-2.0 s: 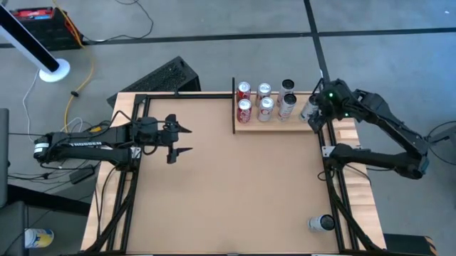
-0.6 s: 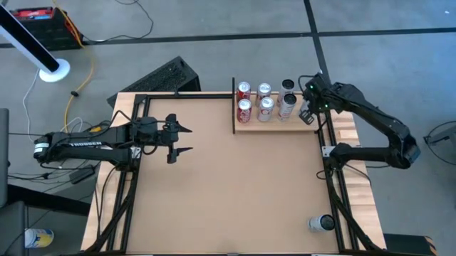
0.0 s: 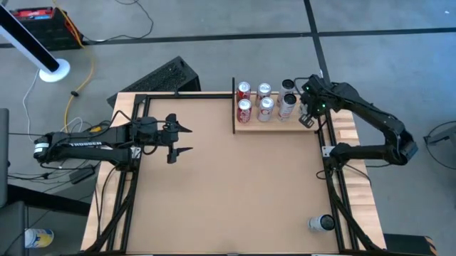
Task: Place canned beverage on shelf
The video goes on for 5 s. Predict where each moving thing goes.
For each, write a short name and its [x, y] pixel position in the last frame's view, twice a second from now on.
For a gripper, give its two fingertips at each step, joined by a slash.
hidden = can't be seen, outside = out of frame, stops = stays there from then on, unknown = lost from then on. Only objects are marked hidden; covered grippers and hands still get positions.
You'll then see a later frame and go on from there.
silver can with black top: [307, 106] [307, 105] [307, 103] [306, 100] [304, 97] [303, 93] stops
robot's left gripper: [193, 132]/[193, 147] [193, 131]/[194, 146] [193, 131]/[194, 146] [193, 129]/[193, 144] [193, 129]/[193, 144] [192, 130]/[193, 145] [192, 130]/[193, 145] [192, 130]/[193, 145] [193, 128]/[195, 142] [194, 135]/[196, 148] [200, 157]/[199, 170]
robot's right gripper: [311, 112]/[311, 112] [314, 109]/[314, 108] [315, 105]/[315, 105] [314, 102]/[314, 102] [313, 98]/[313, 98] [312, 95]/[313, 95] [308, 99]/[308, 98] [310, 100]/[310, 100] [309, 103]/[309, 103] [277, 117]/[278, 116] [267, 164]/[267, 164]

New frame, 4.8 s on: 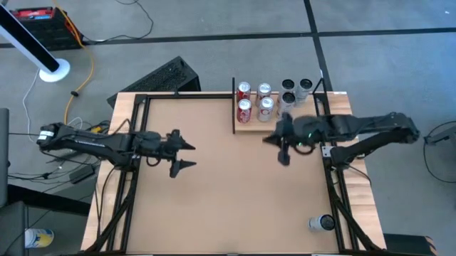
robot's left gripper: [196, 148]/[197, 162] [202, 168]/[199, 182] [202, 182]/[196, 196] [202, 177]/[199, 191] stops
robot's right gripper: [263, 141]/[263, 140] [295, 196]/[295, 195] [326, 212]/[327, 211] [336, 213]/[337, 212] [336, 213]/[338, 212] [338, 215]/[343, 211] [336, 218]/[348, 209] [334, 221]/[346, 212] [325, 226]/[338, 218] stops

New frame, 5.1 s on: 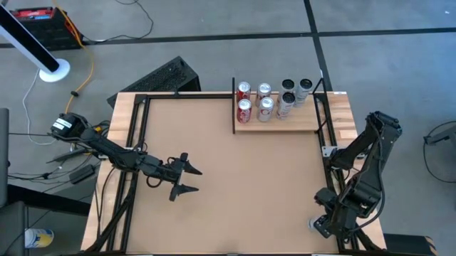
silver can with black top: [321, 223] [321, 223] [321, 223] [321, 223] [321, 223] [321, 223] [321, 223] [314, 220] [299, 212] [286, 202] [278, 189]
robot's right gripper: [327, 228]/[339, 218] [327, 229]/[339, 219] [327, 229]/[339, 219] [324, 227]/[336, 218] [324, 225]/[339, 213] [323, 227]/[339, 214] [322, 229]/[338, 216] [324, 226]/[337, 214] [319, 222]/[329, 212] [290, 198]/[298, 187] [280, 182]/[287, 171]

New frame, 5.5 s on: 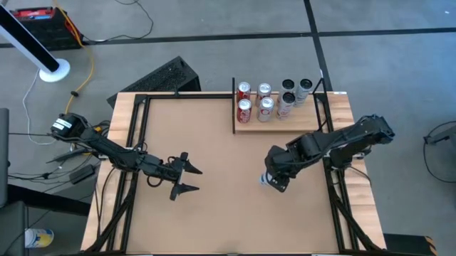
silver can with black top: [269, 176] [275, 166] hidden hidden hidden hidden hidden hidden hidden [280, 164] [280, 164]
robot's right gripper: [279, 179]/[286, 168] [281, 170]/[288, 159] [284, 166]/[290, 153] [283, 167]/[290, 153] [283, 166]/[290, 153] [283, 167]/[290, 152] [283, 168]/[292, 151] [281, 177]/[284, 158] [294, 165]/[300, 146] [299, 169]/[307, 152] [294, 176]/[299, 157]

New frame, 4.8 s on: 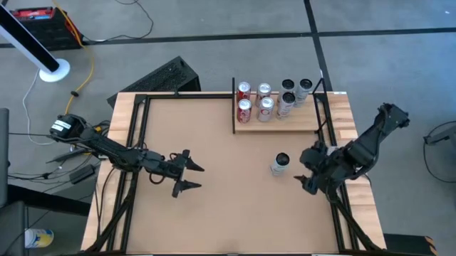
silver can with black top: [280, 164] [280, 164] [280, 164] [280, 164] [280, 164] [280, 164] [280, 164] [280, 164] [280, 164] [281, 163] [289, 150]
robot's right gripper: [296, 176]/[302, 158] [294, 169]/[297, 152] [282, 167]/[287, 149] [281, 168]/[285, 150] [281, 168]/[285, 150] [277, 168]/[283, 150] [277, 163]/[283, 146] [277, 162]/[284, 145] [276, 164]/[284, 147] [277, 164]/[283, 150] [287, 147]/[293, 136]

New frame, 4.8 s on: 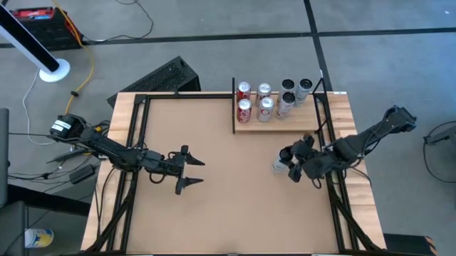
silver can with black top: [283, 161] [297, 134] [304, 117] [305, 112] stops
robot's right gripper: [280, 160]/[285, 148] [300, 127]/[308, 116] [303, 112]/[311, 102] [300, 106]/[308, 98] [300, 105]/[308, 98] [300, 106]/[308, 98] [300, 105]/[308, 97] [301, 106]/[309, 98] [298, 107]/[310, 96] [301, 104]/[313, 92] [310, 127]/[314, 121]

